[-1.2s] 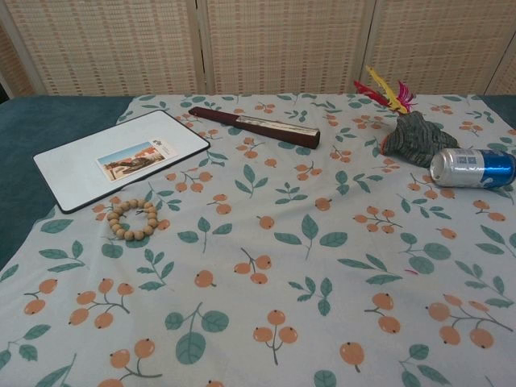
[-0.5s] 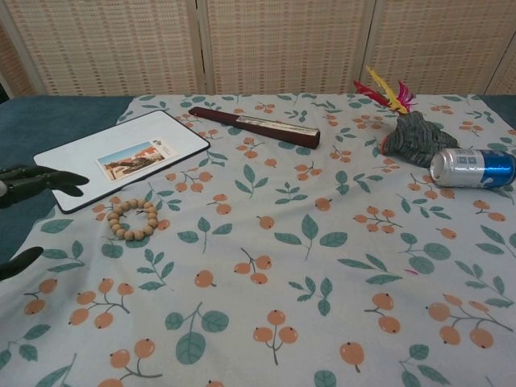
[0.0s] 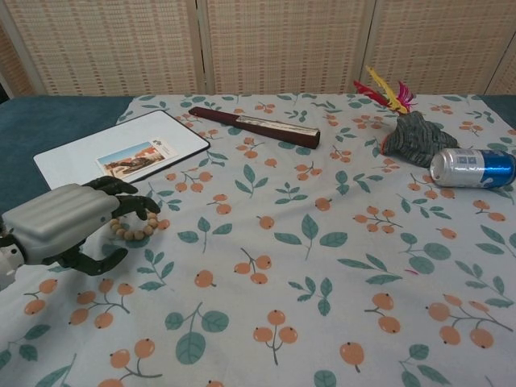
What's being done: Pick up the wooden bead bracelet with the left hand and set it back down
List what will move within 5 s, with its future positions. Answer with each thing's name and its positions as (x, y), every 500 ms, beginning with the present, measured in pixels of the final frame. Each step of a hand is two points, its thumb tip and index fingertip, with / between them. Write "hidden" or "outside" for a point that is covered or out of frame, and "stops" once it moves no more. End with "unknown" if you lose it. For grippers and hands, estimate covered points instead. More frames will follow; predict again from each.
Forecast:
wooden bead bracelet: (133, 219) (133, 222) (120, 215) (86, 165) (43, 138) (49, 121) (79, 101) (73, 121) (82, 126) (87, 124) (92, 124)
left robot hand: (126, 251)/(145, 218) (122, 249)/(137, 231) (116, 235)/(124, 222) (84, 174)/(88, 163) (44, 147)/(48, 128) (43, 114)/(57, 106) (59, 66)/(82, 83) (55, 82)/(69, 104) (65, 96)/(80, 109) (70, 97)/(86, 109) (77, 107)/(101, 108)

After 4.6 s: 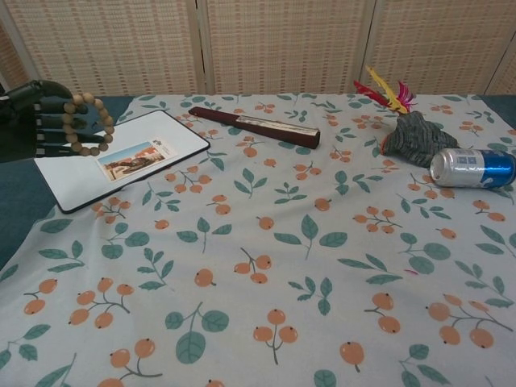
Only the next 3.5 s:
wooden bead bracelet: (88, 124) (93, 124) (89, 124) (92, 131) (94, 132) (100, 162) (123, 214) (148, 257)
left robot hand: (72, 98)/(87, 109) (78, 109)/(104, 107) (74, 105)/(103, 106) (72, 112)/(93, 114) (73, 117)/(92, 117) (80, 152)/(101, 157) (96, 193)/(122, 193) (112, 216)/(143, 203)

